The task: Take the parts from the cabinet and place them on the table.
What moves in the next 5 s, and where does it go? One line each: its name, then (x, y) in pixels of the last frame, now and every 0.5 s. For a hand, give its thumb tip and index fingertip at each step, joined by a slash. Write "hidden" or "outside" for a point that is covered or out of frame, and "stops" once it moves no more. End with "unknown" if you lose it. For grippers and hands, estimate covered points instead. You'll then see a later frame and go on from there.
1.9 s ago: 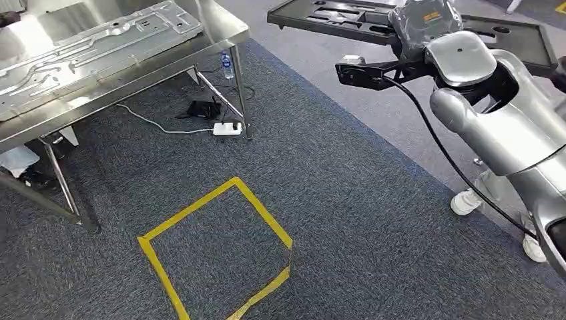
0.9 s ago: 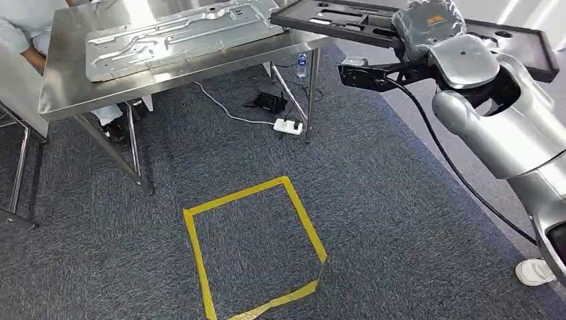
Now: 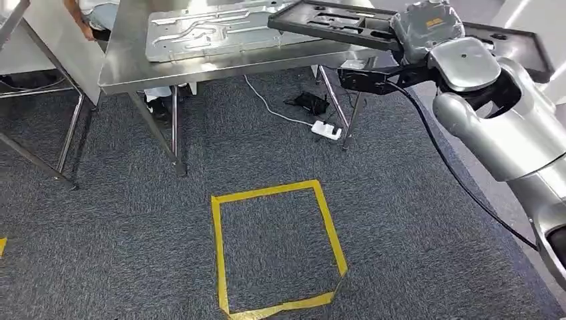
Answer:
long black slotted panel: (410, 36) (402, 43) (393, 48) (384, 48) (379, 49) (354, 46) (356, 49) (354, 54) (358, 58) (339, 55) (315, 51)
right robot hand: (395, 52)/(401, 11) (389, 58)/(392, 19) (381, 62)/(384, 24) (373, 63)/(377, 25) (368, 63)/(371, 26) (346, 61)/(348, 24) (348, 64)/(350, 27) (347, 68)/(348, 32) (349, 72)/(352, 36) (333, 71)/(334, 35) (312, 69)/(310, 34)

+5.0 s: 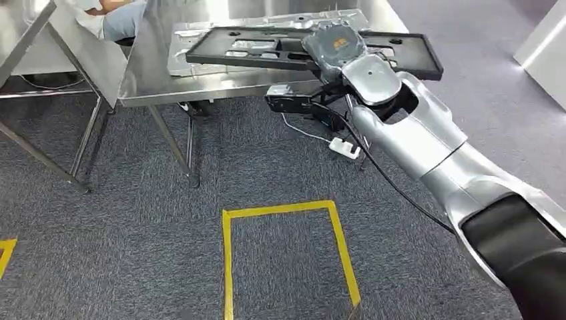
long black slotted panel: (315, 51) (306, 54) (297, 56) (291, 59) (297, 64) (295, 69) (296, 72) (295, 75) (289, 80) (282, 81) (278, 81)
right robot hand: (312, 69)/(310, 34) (305, 71)/(302, 36) (298, 74)/(294, 38) (292, 77)/(288, 41) (296, 80)/(293, 46) (294, 84)/(291, 50) (295, 87)/(292, 53) (293, 90)/(291, 57) (287, 95)/(285, 61) (284, 97)/(281, 62) (280, 97)/(278, 62)

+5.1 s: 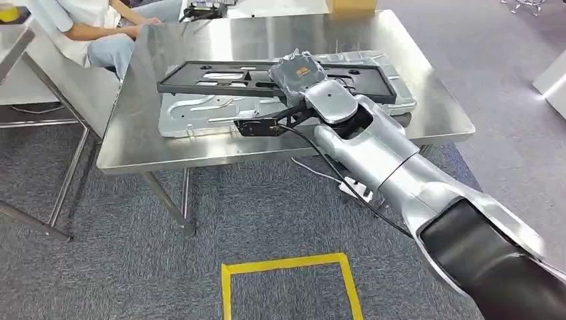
long black slotted panel: (277, 81) (278, 82) (281, 83) (285, 84) (282, 86) (284, 92) (281, 99) (278, 106) (279, 108) (280, 110) (277, 114)
right robot hand: (279, 97)/(277, 62) (280, 98)/(278, 63) (282, 99)/(280, 65) (286, 100)/(284, 66) (285, 102)/(283, 68) (286, 108)/(284, 74) (283, 114)/(281, 81) (280, 121)/(278, 89) (281, 123)/(279, 91) (282, 125)/(280, 93) (280, 129)/(277, 98)

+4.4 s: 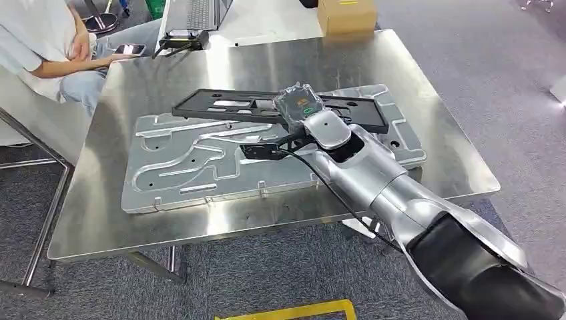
long black slotted panel: (280, 109) (278, 113) (275, 118) (273, 122) (272, 123) (258, 149) (254, 149) (251, 149) (247, 149) (248, 142) (250, 136)
right robot hand: (282, 124)/(280, 92) (280, 128)/(278, 97) (278, 133)/(275, 101) (277, 136)/(273, 105) (275, 138)/(272, 106) (268, 151)/(250, 115) (270, 151)/(254, 114) (273, 151)/(257, 113) (275, 151)/(260, 111) (275, 152)/(261, 115) (276, 153)/(262, 118)

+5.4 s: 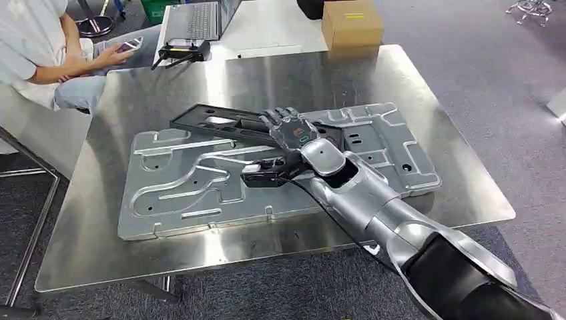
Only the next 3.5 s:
long black slotted panel: (257, 128) (261, 114) (266, 99) (270, 85) (269, 72) (273, 61) (271, 57) (279, 55)

